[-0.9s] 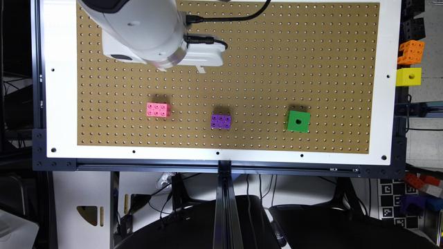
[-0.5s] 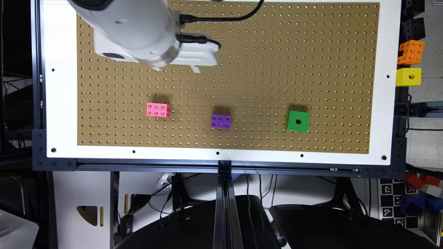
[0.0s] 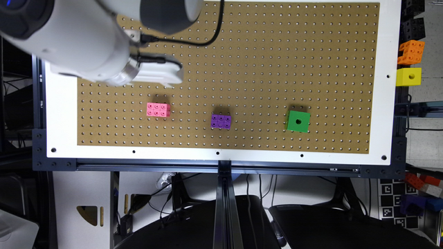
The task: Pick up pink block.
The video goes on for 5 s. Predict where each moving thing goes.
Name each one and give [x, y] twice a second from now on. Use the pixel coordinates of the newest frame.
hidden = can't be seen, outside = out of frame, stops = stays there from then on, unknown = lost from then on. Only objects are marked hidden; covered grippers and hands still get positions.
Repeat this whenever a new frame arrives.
gripper: [149, 82] [135, 96] [141, 99] [150, 100] [155, 106] [157, 109] [159, 113] [159, 113] [159, 113] [153, 112] [146, 111]

